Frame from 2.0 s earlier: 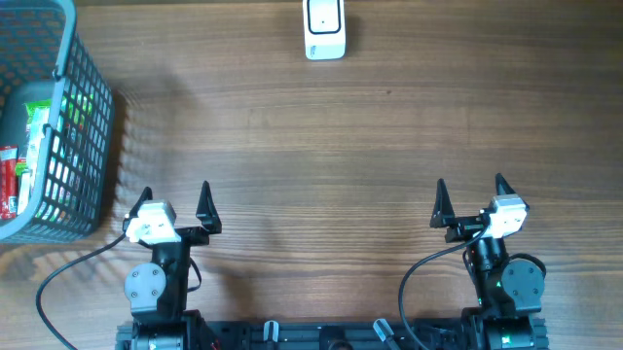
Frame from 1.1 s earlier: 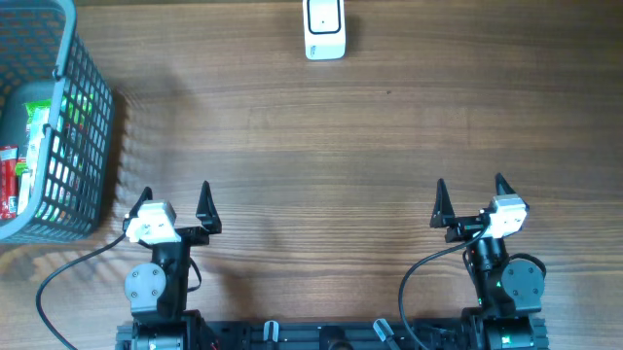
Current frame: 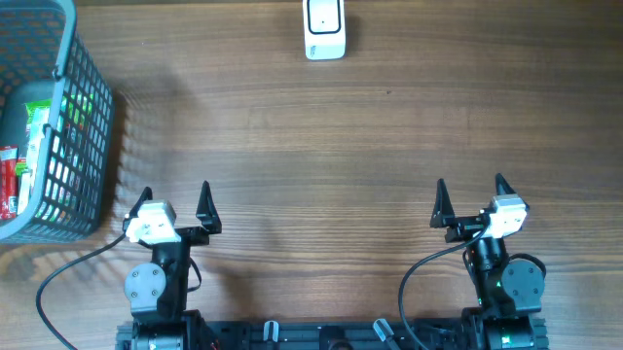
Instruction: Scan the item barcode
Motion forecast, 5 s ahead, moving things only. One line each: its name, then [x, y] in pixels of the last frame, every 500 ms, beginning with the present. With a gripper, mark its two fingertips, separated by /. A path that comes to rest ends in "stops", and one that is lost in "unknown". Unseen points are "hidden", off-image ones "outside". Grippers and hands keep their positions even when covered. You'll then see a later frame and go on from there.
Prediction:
robot's left gripper: [152, 188]/[203, 183] [152, 188]/[203, 183] [152, 188]/[203, 183] [152, 188]/[203, 183] [159, 185]/[210, 184] [130, 182]/[191, 183] [91, 79]/[161, 69] outside/[30, 82] outside outside/[24, 142] [11, 179]/[58, 150]

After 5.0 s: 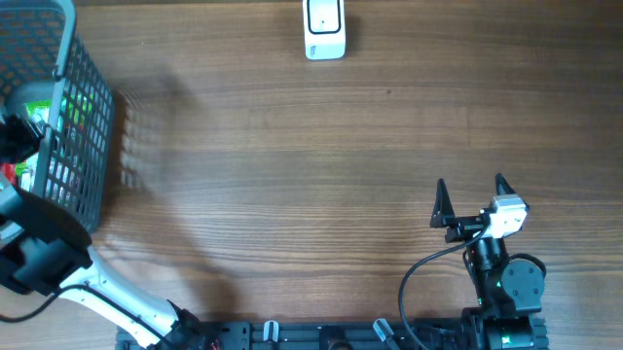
robot's left gripper: [11, 179]/[58, 150] [34, 187]/[81, 167] [37, 181]/[84, 166] outside/[29, 125] outside/[20, 130] [14, 191]/outside [36, 187]/outside [57, 197]/[15, 178] [68, 203]/[26, 186] [71, 203]/[32, 187] [67, 202]/[38, 191]

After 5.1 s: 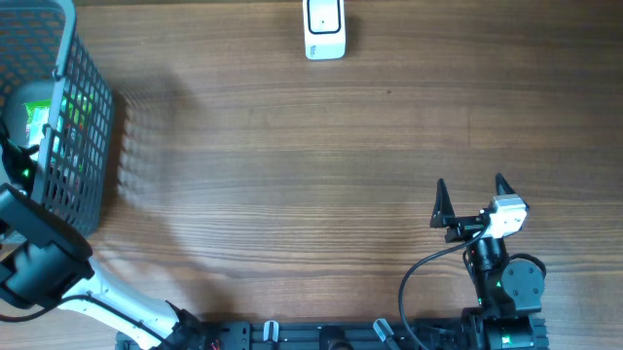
white and green instant noodle cup: [58, 185] [58, 185] hidden hidden hidden [332, 154] [337, 173] [334, 173] [333, 177] [327, 179] [329, 174]
robot's left gripper: [62, 201]/[42, 193] [50, 194]/[28, 184] outside outside [206, 95]/[223, 77] [319, 141]/[339, 135] [317, 166]/[362, 157] [295, 147]/[339, 135] [299, 157]/[342, 145] [306, 172]/[346, 160] [283, 109]/[310, 105]

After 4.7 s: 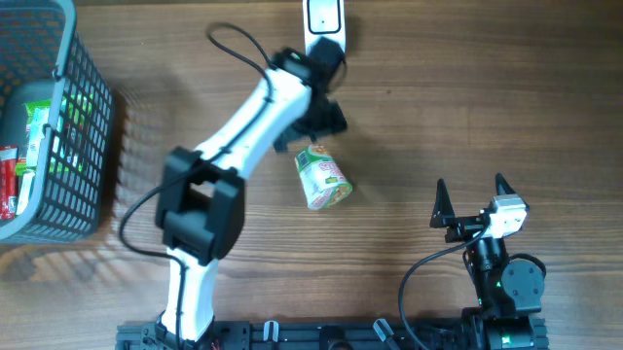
white and green instant noodle cup: [322, 178] [333, 172] [333, 172] [333, 173] [333, 173] [333, 173] [333, 173] hidden [333, 173] [350, 165] [354, 149]
robot's left gripper: [289, 143]/[332, 129] [286, 111]/[305, 109] [292, 141]/[299, 141] [290, 171]/[300, 171] [292, 145]/[292, 145] [252, 107]/[252, 107] [216, 95]/[219, 94] [209, 95]/[215, 92] stops
robot's right gripper: [439, 183]/[493, 176] [439, 183]/[493, 176] [439, 183]/[493, 176] [439, 183]/[493, 176] [441, 180]/[497, 174] [422, 189]/[471, 173] [387, 153]/[415, 153] [298, 220]/[303, 220] [297, 211]/[303, 210] [330, 182]/[340, 180] [368, 150]/[378, 148]

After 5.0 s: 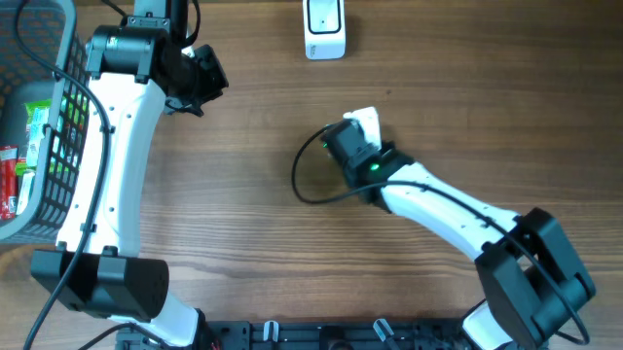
white and green instant noodle cup: [354, 149] [355, 137] [359, 136] [364, 139] [368, 141] [369, 143] [370, 144] [367, 143] [362, 145] [358, 153] [354, 159]
robot's right gripper: [368, 150]/[378, 148] [367, 143]/[384, 141] [335, 122]/[373, 148] [343, 122]/[361, 163] [346, 131]/[375, 163] [344, 140]/[388, 148] [345, 131]/[386, 150] [354, 142]/[385, 155] [348, 141]/[378, 148] [374, 152]/[397, 159] [365, 139]/[401, 142]

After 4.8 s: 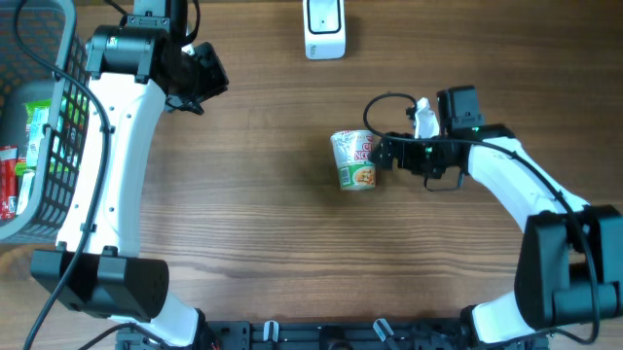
robot's left gripper: [205, 91]/[221, 83] [203, 92]/[223, 83] [149, 76]/[197, 48] outside outside/[3, 89] [30, 135]/[67, 110] [38, 128]/[83, 108] [46, 137]/[89, 118] [46, 139]/[90, 121] [36, 126]/[83, 114] [31, 121]/[81, 117]
robot's right gripper: [370, 156]/[403, 163] [333, 161]/[371, 153] [407, 128]/[452, 132] [444, 122]/[490, 133] stops

